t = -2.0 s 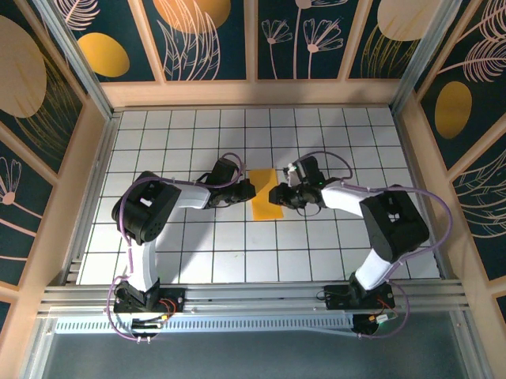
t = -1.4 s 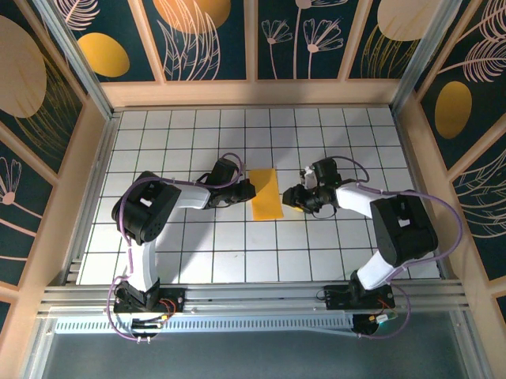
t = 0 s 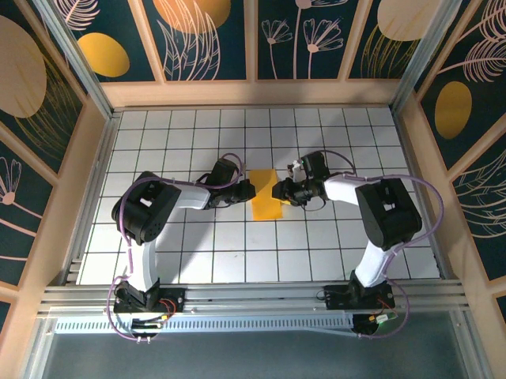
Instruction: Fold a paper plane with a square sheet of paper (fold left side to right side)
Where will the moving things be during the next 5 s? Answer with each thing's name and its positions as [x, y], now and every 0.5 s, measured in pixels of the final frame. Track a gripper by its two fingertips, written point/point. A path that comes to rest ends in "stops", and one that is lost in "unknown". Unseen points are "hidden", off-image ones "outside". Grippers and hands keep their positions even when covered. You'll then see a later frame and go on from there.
robot's left gripper: [254, 194]/[254, 194] [254, 193]/[254, 193] [244, 180]/[250, 179] [262, 205]/[276, 213] [270, 205]/[286, 216] [273, 212]/[273, 212] [271, 205]/[271, 205] [269, 208]/[269, 208] [269, 207]/[269, 207] [262, 207]/[263, 207] [261, 204]/[263, 204]
robot's right gripper: [271, 197]/[278, 200] [271, 189]/[275, 190] [275, 191]/[275, 191] [274, 190]/[274, 190] [274, 190]/[274, 190] [275, 188]/[275, 189] [291, 176]/[296, 178] [283, 207]/[283, 207] [280, 215]/[281, 215] stops

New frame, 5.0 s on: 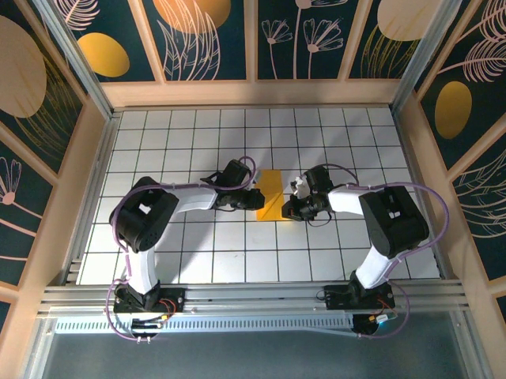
robot's left gripper: [261, 204]/[263, 204] [260, 202]/[262, 202] [259, 202]/[260, 203] [258, 202]/[260, 202] [258, 202]/[259, 202] [258, 202]/[259, 202] [258, 202]/[259, 202] [258, 202]/[259, 202] [257, 201]/[259, 202] [257, 201]/[260, 201] [255, 187]/[259, 187]
robot's right gripper: [281, 216]/[281, 217] [281, 216]/[281, 216] [281, 216]/[281, 216] [281, 216]/[281, 216] [281, 216]/[281, 216] [281, 215]/[281, 215] [273, 200]/[273, 200] [267, 199]/[267, 199] stops

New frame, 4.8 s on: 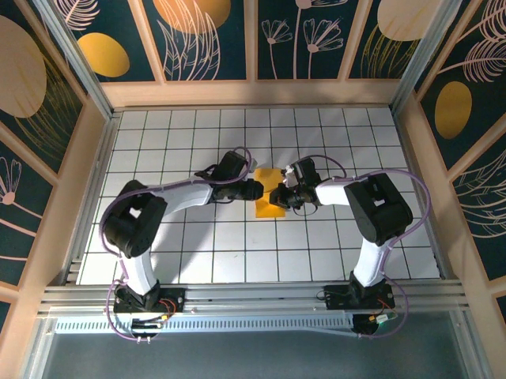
robot's left gripper: [254, 192]/[260, 192] [258, 206]/[260, 206] [263, 213]/[265, 212] stops
robot's right gripper: [269, 202]/[269, 202] [269, 202]/[269, 202] [269, 202]/[269, 202] [269, 202]/[269, 202] [269, 203]/[269, 203] [269, 202]/[269, 202] [266, 203]/[266, 203] [267, 204]/[267, 204] [274, 198]/[274, 198] [288, 188]/[288, 188] [279, 189]/[279, 189]

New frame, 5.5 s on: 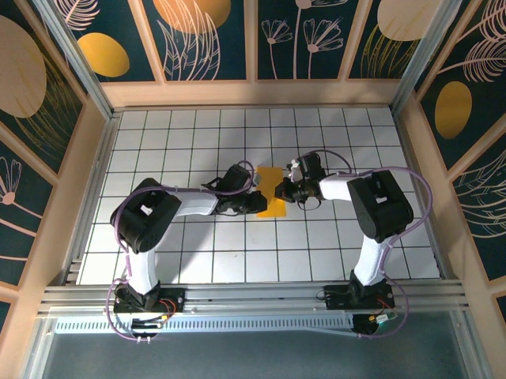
robot's left gripper: [265, 207]/[266, 207] [270, 204]/[271, 204] [268, 208]/[269, 207] [262, 216]/[262, 215] [255, 218]/[258, 218] [248, 200]/[255, 198] [257, 191]/[261, 190] [256, 193]/[256, 193] [252, 189]/[252, 189] stops
robot's right gripper: [275, 196]/[275, 196] [275, 196]/[275, 196] [275, 196]/[275, 196] [275, 196]/[275, 196] [274, 194]/[276, 195] [285, 180]/[296, 186] [289, 188]/[303, 194] [280, 191]/[291, 196] [270, 186]/[280, 191] [262, 183]/[271, 188] [263, 183]/[269, 187]

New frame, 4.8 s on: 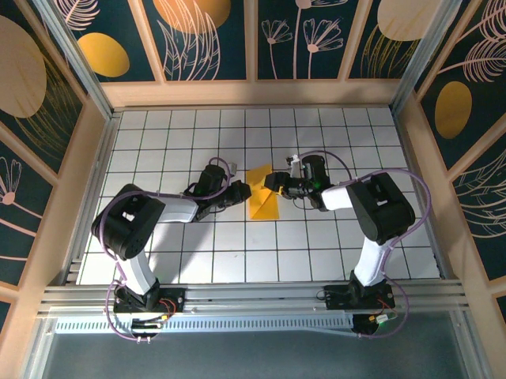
orange paper sheet: [262, 193] [263, 193] [266, 192] [268, 173] [269, 149] [268, 138] [266, 143] [266, 145] [261, 148] [254, 159] [247, 182]
robot's left gripper: [251, 191]/[251, 191] [249, 195]/[251, 195] [245, 193]/[252, 191] [222, 161]/[239, 157] [232, 150]/[242, 150] [248, 152]/[253, 150] [257, 151]/[259, 150] [258, 153]/[259, 152] [254, 154]/[254, 154] [250, 162]/[250, 162] [236, 192]/[236, 192]
robot's right gripper: [262, 183]/[269, 187] [263, 185]/[267, 188] [266, 187]/[266, 187] [286, 146]/[287, 146] [285, 133]/[285, 133] [276, 137]/[276, 137] [274, 139]/[274, 139] [274, 140]/[274, 140] [289, 133]/[299, 134] [318, 140]/[340, 147] [326, 151]/[351, 159]

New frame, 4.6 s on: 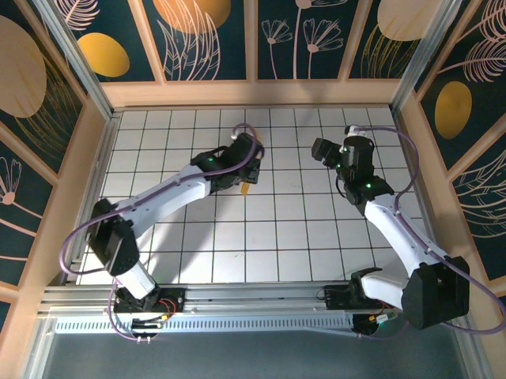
orange paper sheet: [252, 162] [245, 187] [241, 200] [240, 202] [240, 202] [240, 202] [240, 202] [241, 199] [244, 199] stops
robot's left gripper: [248, 167]/[248, 167] [235, 196]/[235, 196] [253, 198]/[262, 199] [249, 181]/[265, 180] [210, 183]/[224, 176] [208, 187]/[221, 179] [209, 188]/[222, 180] [215, 194]/[225, 189] [227, 203]/[237, 198] [230, 203]/[237, 199] [232, 202]/[239, 198]
robot's right gripper: [320, 142]/[344, 150] [328, 152]/[352, 160] [329, 151]/[354, 159] [316, 159]/[335, 164] [272, 193]/[274, 193] [255, 201]/[255, 201] [251, 200]/[251, 200] [254, 198]/[254, 198] [257, 198]/[257, 198] stops

